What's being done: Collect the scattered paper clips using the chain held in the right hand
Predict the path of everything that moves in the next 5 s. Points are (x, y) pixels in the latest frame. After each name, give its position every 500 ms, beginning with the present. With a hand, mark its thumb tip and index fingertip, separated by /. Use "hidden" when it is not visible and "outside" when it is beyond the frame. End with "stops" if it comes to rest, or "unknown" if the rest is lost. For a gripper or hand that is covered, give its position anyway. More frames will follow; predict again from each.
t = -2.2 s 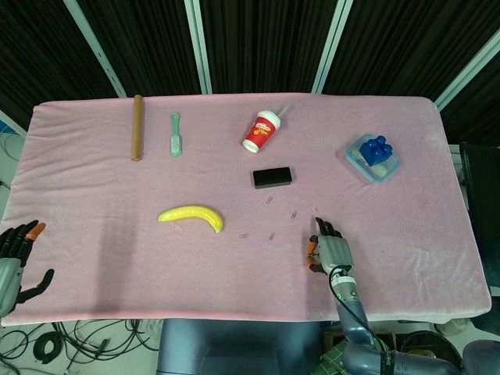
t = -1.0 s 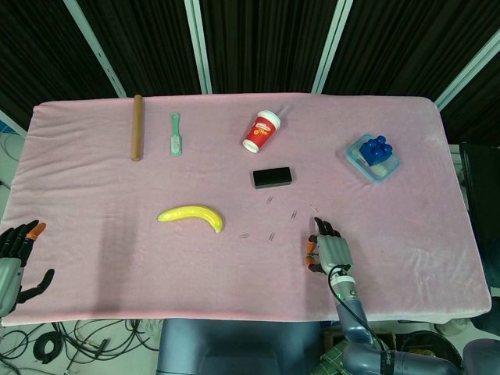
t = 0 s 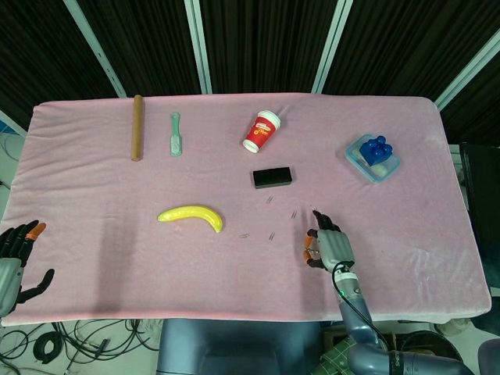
metal magnetic chain: (313, 251) (310, 241) (310, 229) (317, 216) (326, 209) (322, 206) (317, 204) (309, 204) (298, 205) (293, 209) (294, 211)
paper clip: (314, 209) (314, 209) (314, 209) (314, 209) (314, 209) (314, 209) (312, 207) (306, 206) (295, 208) (290, 211) (291, 214)
right robot hand: (306, 252)/(306, 248) (307, 242)/(308, 238) (311, 230)/(313, 225) (319, 216)/(322, 211) (328, 209)/(329, 203) (325, 204)/(327, 199) (320, 201)/(322, 196) (312, 202)/(314, 197) (299, 202)/(301, 198) (295, 207)/(296, 202) (296, 208)/(297, 204)

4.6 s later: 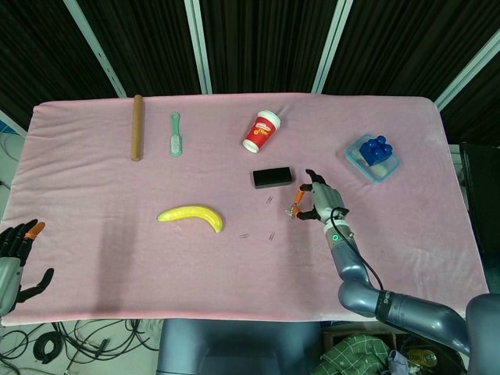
metal magnetic chain: (292, 210) (295, 211) (292, 209) (284, 206) (278, 202) (274, 198) (272, 198) (269, 197) (267, 198) (270, 213) (269, 231)
paper clip: (289, 213) (291, 214) (289, 212) (281, 208) (275, 204) (271, 201) (269, 201) (266, 199) (265, 200) (269, 216) (267, 233)
paper clip: (294, 214) (294, 215) (291, 214) (282, 210) (276, 205) (272, 202) (271, 202) (268, 200) (267, 202) (270, 217) (268, 234)
paper clip: (270, 200) (270, 200) (270, 200) (270, 200) (270, 200) (270, 200) (269, 201) (266, 200) (265, 200) (269, 216) (267, 234)
right robot hand: (295, 208)/(296, 203) (297, 208)/(297, 204) (294, 207)/(295, 202) (286, 203)/(287, 198) (279, 199)/(281, 194) (276, 195)/(277, 191) (273, 195)/(274, 190) (271, 193)/(272, 188) (269, 194)/(270, 189) (271, 210)/(271, 205) (270, 228)/(271, 224)

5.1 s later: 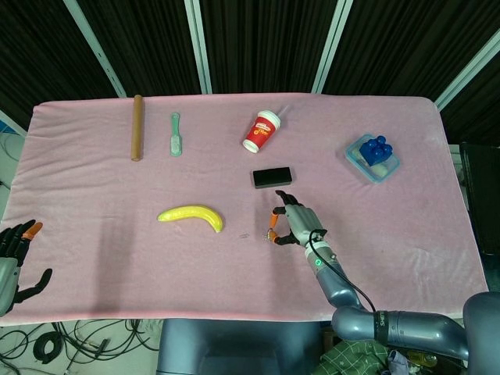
metal magnetic chain: (269, 234) (269, 235) (268, 235) (263, 231) (253, 231) (247, 233) (246, 234) (246, 234) (247, 233) (247, 232) (252, 229)
paper clip: (266, 237) (268, 238) (266, 238) (261, 233) (251, 233) (246, 236) (245, 236) (245, 236) (245, 235) (245, 234) (252, 231)
paper clip: (267, 237) (268, 239) (267, 239) (262, 235) (252, 234) (247, 237) (245, 237) (245, 237) (246, 237) (246, 235) (252, 232)
paper clip: (266, 237) (268, 239) (266, 238) (261, 234) (251, 234) (246, 237) (245, 237) (245, 237) (245, 236) (245, 235) (251, 232)
paper clip: (272, 236) (270, 238) (267, 239) (261, 235) (251, 235) (246, 237) (245, 237) (245, 237) (246, 237) (245, 236) (251, 233)
right robot hand: (270, 232)/(271, 227) (271, 233)/(272, 228) (269, 233)/(270, 228) (264, 228)/(265, 224) (254, 228)/(255, 223) (249, 230)/(250, 225) (248, 230)/(248, 226) (248, 230)/(248, 226) (248, 230)/(249, 225) (248, 228)/(249, 223) (253, 226)/(254, 221)

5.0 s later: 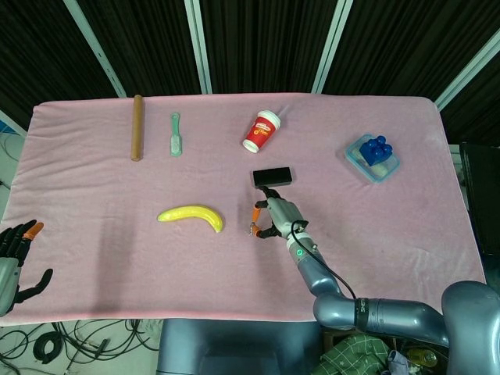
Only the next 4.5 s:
metal magnetic chain: (252, 229) (264, 226) (286, 226) (298, 226) (297, 228) (295, 231) (287, 231) (282, 235) stops
paper clip: (252, 231) (262, 228) (284, 229) (297, 229) (295, 231) (293, 234) (289, 234) (287, 237) (291, 239) (291, 239)
paper clip: (252, 232) (263, 229) (285, 229) (297, 230) (296, 232) (294, 235) (290, 234) (288, 237) (292, 240) (292, 240)
paper clip: (251, 232) (262, 229) (284, 229) (297, 230) (295, 232) (293, 235) (290, 234) (288, 237) hidden (294, 240)
paper clip: (251, 233) (262, 230) (284, 230) (297, 231) (295, 233) (293, 235) (291, 235) (288, 237) hidden (295, 241)
paper clip: (251, 234) (262, 230) (284, 230) (297, 231) (295, 233) (292, 235) (290, 235) (288, 237) hidden (295, 241)
right robot hand: (253, 226)/(254, 221) (266, 223)/(266, 219) (288, 223)/(288, 218) (300, 223)/(302, 219) (299, 226)/(300, 221) (295, 228)/(295, 223) (285, 229)/(286, 224) (278, 235)/(277, 225) (280, 240)/(277, 206) (298, 230)/(295, 188)

